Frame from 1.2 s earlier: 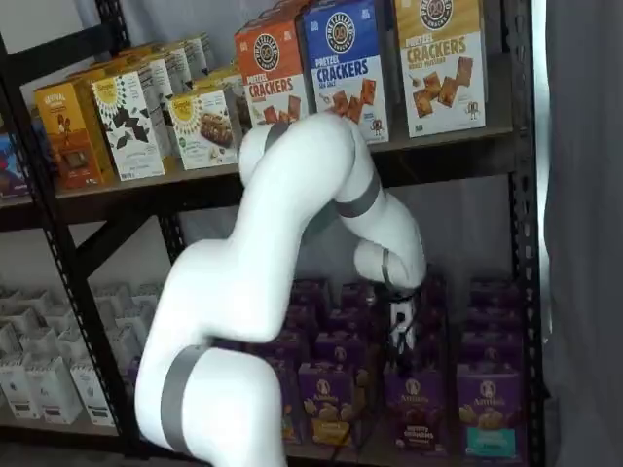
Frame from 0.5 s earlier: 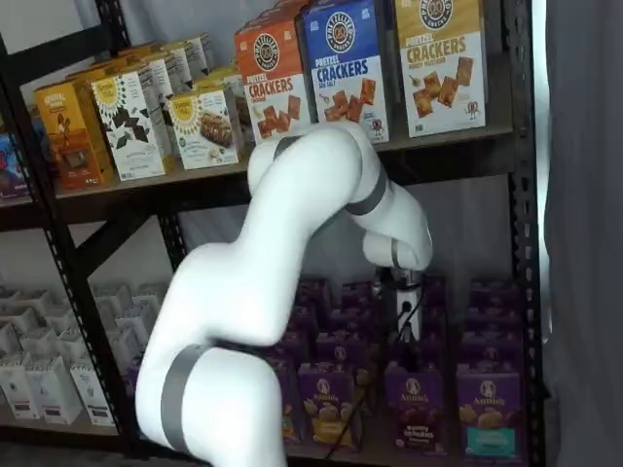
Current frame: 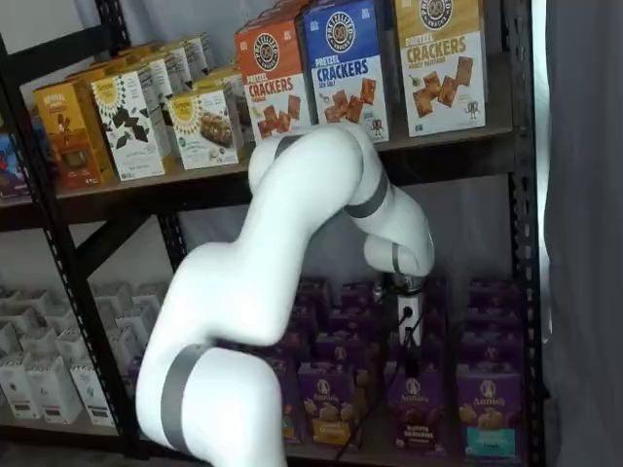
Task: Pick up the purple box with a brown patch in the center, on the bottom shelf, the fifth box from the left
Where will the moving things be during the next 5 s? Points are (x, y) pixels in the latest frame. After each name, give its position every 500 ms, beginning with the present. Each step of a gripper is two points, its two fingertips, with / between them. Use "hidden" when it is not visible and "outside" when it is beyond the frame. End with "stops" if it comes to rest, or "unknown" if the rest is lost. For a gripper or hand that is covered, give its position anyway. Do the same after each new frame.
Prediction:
gripper: (411, 371)/(414, 344) (410, 376)/(414, 349) (413, 385)/(416, 358) (414, 390)/(417, 364) (413, 392)/(416, 365) (414, 392)/(417, 370) (416, 388)/(418, 373) (416, 389)/(418, 374) (415, 387)/(416, 375) (416, 387)/(417, 379) (412, 389)/(413, 381)

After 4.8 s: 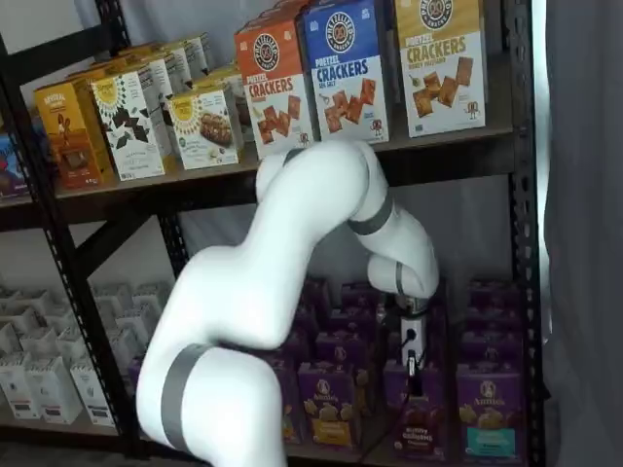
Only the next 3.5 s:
purple Annie's box with brown patch: (415, 411) (408, 415) (394, 425) (382, 434) (376, 439) (371, 441) (355, 444) (339, 450)
gripper: (415, 388)/(416, 380) (406, 392)/(407, 384) (395, 402)/(396, 394) (382, 411)/(383, 402) (376, 416)/(378, 408) (369, 414)/(371, 405) (356, 415)/(359, 406) (339, 421)/(342, 412)

